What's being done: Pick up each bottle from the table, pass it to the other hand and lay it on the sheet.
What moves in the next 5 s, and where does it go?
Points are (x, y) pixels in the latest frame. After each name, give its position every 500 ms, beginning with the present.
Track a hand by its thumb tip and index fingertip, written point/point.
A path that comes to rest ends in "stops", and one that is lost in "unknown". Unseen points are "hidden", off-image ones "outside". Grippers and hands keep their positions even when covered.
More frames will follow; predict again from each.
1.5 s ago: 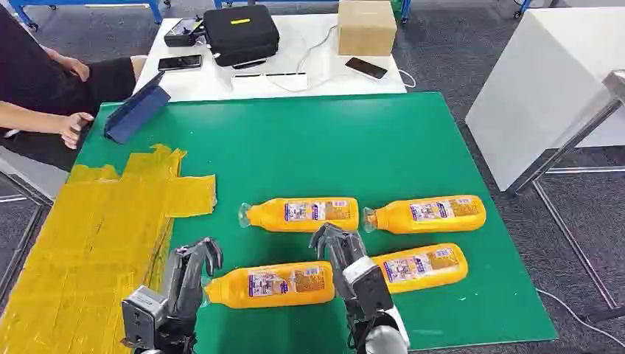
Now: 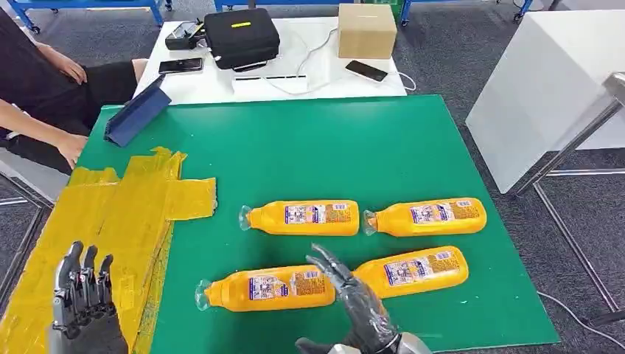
orange bottle: (270, 289) (270, 289) (270, 289) (270, 289) (270, 289) (270, 289) (268, 288) (263, 284) (258, 280) (254, 272) (251, 264)
left robot hand: outside outside outside (59, 353)/(90, 245) (59, 353)/(91, 242) (59, 353)/(92, 239) (59, 353)/(95, 236) (60, 353)/(100, 234) (61, 353)/(106, 231) (50, 337)/(84, 240) (39, 322)/(63, 249)
right robot hand: (298, 343)/(308, 257) (304, 339)/(307, 260) (311, 335)/(306, 263) (315, 330)/(303, 264) (310, 322)/(297, 257) (304, 315)/(290, 251) (297, 309)/(284, 249) (288, 307)/(279, 253) (278, 304)/(273, 257) (281, 301)/(276, 253) (283, 299)/(278, 248)
human hand on the left: (88, 140)/(77, 162) (88, 140)/(77, 162) (87, 140)/(76, 162) (87, 139)/(77, 161) (90, 136)/(81, 156) (92, 134)/(85, 151) (85, 117)/(85, 132) (65, 80)/(78, 92) (44, 43)/(70, 52) (47, 51)/(68, 58) (51, 60)/(65, 64)
human hand on the right: (68, 75)/(80, 83) (68, 75)/(80, 83) (68, 75)/(80, 83) (73, 76)/(85, 82) (96, 77)/(108, 75) (118, 78)/(131, 69) (132, 79)/(145, 65) stops

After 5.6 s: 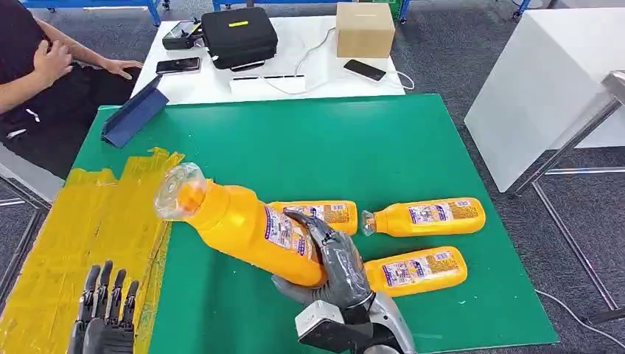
orange bottle: (249, 231) (220, 260) (191, 289) (181, 308) (183, 319) (181, 325) (175, 319) (159, 308) (99, 299) (96, 327) (107, 327)
left robot hand: (93, 328)/(95, 266) (117, 330)/(107, 261) (142, 332)/(119, 255) (152, 336)/(127, 256) (152, 341)/(131, 261) (149, 342)/(128, 275) (138, 330)/(116, 306) (131, 316)/(114, 304) (128, 305)/(111, 294) (146, 344)/(152, 299) (169, 344)/(158, 282)
right robot hand: (273, 279)/(285, 210) (259, 300)/(257, 236) (245, 322)/(230, 262) (240, 335)/(218, 278) (241, 342)/(216, 286) (240, 346)/(214, 290) (241, 343)/(219, 278) (257, 339)/(246, 255) (292, 332)/(295, 245) (317, 337)/(315, 252) (364, 338)/(357, 259)
human hand on the left: (45, 41)/(61, 42) (45, 46)/(60, 47) (44, 51)/(60, 53) (45, 50)/(60, 52) (47, 44)/(62, 46) (40, 42)/(56, 44) (35, 40)/(51, 46) (37, 39)/(53, 46) (51, 47)/(67, 50) (51, 69)/(67, 74) (60, 132)/(69, 144)
human hand on the right: (130, 77)/(143, 66) (130, 77)/(143, 65) (130, 76)/(143, 65) (130, 76)/(142, 65) (129, 76)/(142, 65) (126, 73)/(139, 62) (120, 68)/(130, 58) stops

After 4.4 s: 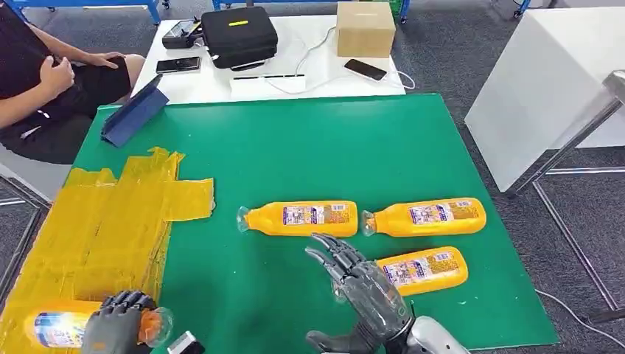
orange bottle: (94, 327) (104, 327) (115, 327) (117, 324) (101, 281) (74, 211) (87, 175) (109, 149) (166, 92) (178, 80) (178, 80)
orange bottle: (404, 274) (404, 274) (404, 274) (404, 274) (404, 274) (403, 275) (407, 280) (412, 287) (344, 260) (282, 230) (252, 225)
left robot hand: (142, 344)/(150, 302) (165, 344)/(157, 286) (187, 344)/(163, 269) (113, 351)/(94, 263) (81, 353)/(66, 259) (79, 351)/(65, 255) (79, 343)/(67, 250) (80, 334)/(71, 244) (61, 331)/(69, 248) (111, 321)/(96, 245) (146, 323)/(118, 243)
right robot hand: (308, 336)/(307, 250) (355, 337)/(349, 258) (401, 338)/(391, 265) (413, 324)/(423, 250) (414, 311)/(429, 244) (407, 300)/(419, 244) (411, 305)/(421, 255) (418, 313)/(427, 270) (363, 292)/(360, 241) (305, 269)/(301, 214) (280, 266)/(276, 211)
human hand on the left: (50, 57)/(66, 60) (58, 119)/(68, 130) (66, 182)/(70, 199) (87, 259)/(76, 270) (76, 252)/(63, 263) (45, 189)/(36, 204) (76, 149)/(70, 167) (121, 114)/(119, 136) (150, 66)/(163, 74) (119, 61)/(134, 68) (102, 110)/(105, 119)
human hand on the right: (117, 66)/(126, 56) (119, 67)/(127, 56) (120, 68)/(129, 57) (122, 71)/(129, 58) (124, 72)/(132, 60) (128, 74)/(138, 62) (128, 74)/(137, 63) (127, 73)/(136, 63) outside (122, 68)/(132, 61) (125, 73)/(136, 65)

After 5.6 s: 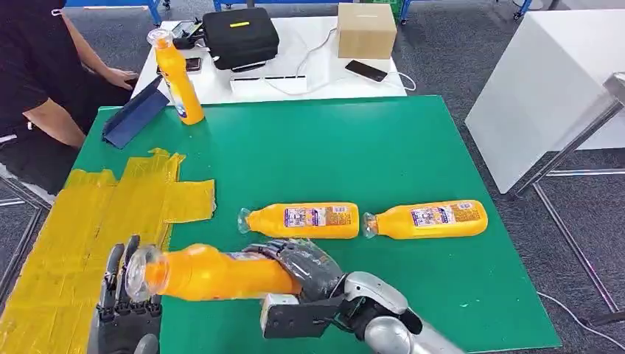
orange bottle: (215, 274) (201, 281) (188, 287) (178, 300) (172, 321) (171, 338) (184, 339) (186, 333) (120, 298) (77, 280) (105, 284)
left robot hand: (149, 336)/(118, 244) (156, 339)/(124, 246) (162, 342)/(129, 247) (167, 346)/(142, 249) (169, 350)/(165, 250) (172, 353)/(183, 256) (180, 353)/(179, 286) (179, 353)/(175, 301) (136, 329)/(146, 262) (111, 299)/(120, 245) (149, 303)/(158, 251)
right robot hand: (266, 301)/(244, 249) (254, 311)/(233, 257) (242, 320)/(222, 264) (234, 331)/(215, 276) (232, 344)/(215, 297) (231, 353)/(215, 312) (238, 352)/(218, 300) (260, 343)/(240, 279) (315, 305)/(313, 230) (328, 265)/(332, 201) (323, 239)/(325, 182)
human hand on the right: (132, 88)/(140, 76) (127, 94)/(136, 83) (121, 99)/(133, 90) (118, 103)/(131, 94) stops

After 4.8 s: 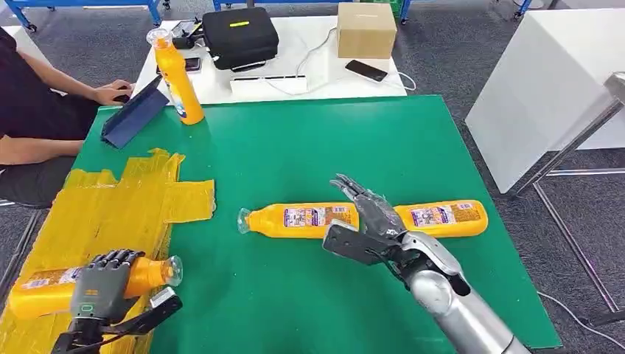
orange bottle: (94, 285) (121, 282) (139, 281) (142, 283) (129, 265) (98, 223) (77, 206) (113, 131) (148, 93) (154, 88) (154, 88)
orange bottle: (302, 220) (303, 220) (304, 219) (306, 217) (306, 213) (283, 190) (215, 184) (175, 241) (168, 265) (146, 310) (147, 322)
left robot hand: (132, 301)/(143, 253) (175, 305)/(180, 247) (187, 303)/(195, 240) (156, 294)/(174, 231) (115, 292)/(148, 216) (81, 299)/(109, 211) (98, 305)/(87, 230) (129, 317)/(94, 242) (135, 330)/(107, 241) (117, 350)/(103, 247) (110, 353)/(100, 270)
right robot hand: (327, 240)/(331, 182) (317, 237)/(317, 182) (315, 237)/(312, 185) (324, 241)/(320, 194) (329, 243)/(327, 199) (311, 231)/(314, 181) (263, 233)/(260, 170) (232, 275)/(221, 216) (225, 294)/(216, 237) (215, 324)/(195, 270) (217, 332)/(194, 281)
human hand on the left: outside outside outside outside (93, 241)/(87, 271) (60, 202)/(67, 234) (82, 186)/(84, 213) (106, 110)/(121, 134) (140, 75)/(153, 94) (96, 92)/(104, 103) (90, 143)/(92, 151)

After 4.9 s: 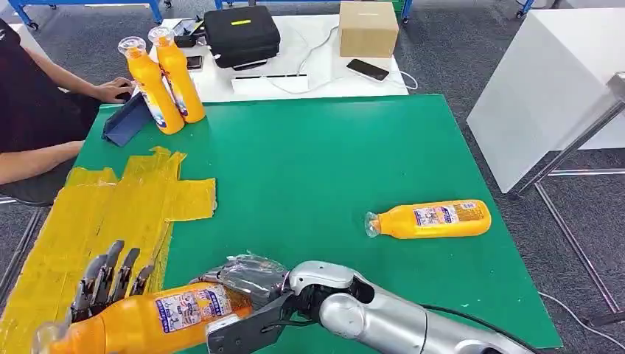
orange bottle: (146, 322) (150, 321) (125, 308) (96, 299) (64, 308) (100, 310) (130, 309) stops
left robot hand: (109, 353)/(100, 257) (112, 347)/(103, 321) (117, 322)/(99, 303) (120, 308)/(101, 287) (121, 335)/(130, 285) (152, 338)/(162, 292) (189, 341)/(195, 289) (198, 342)/(200, 271) (140, 327)/(158, 255) (98, 318)/(127, 240) (29, 344)/(104, 228)
right robot hand: (217, 332)/(193, 281) (220, 332)/(195, 282) (264, 307)/(252, 243) (312, 289)/(313, 215) (368, 300)/(375, 225) (396, 300)/(395, 226) (425, 292)/(429, 216) (441, 274)/(450, 212) (458, 275)/(479, 228) (467, 270)/(497, 237) (474, 227)/(506, 186)
human hand on the right: (124, 102)/(133, 91) (126, 102)/(134, 90) (127, 101)/(134, 89) (127, 101)/(134, 89) (120, 103)/(129, 93) (95, 108)/(109, 106) (79, 111)/(86, 119) stops

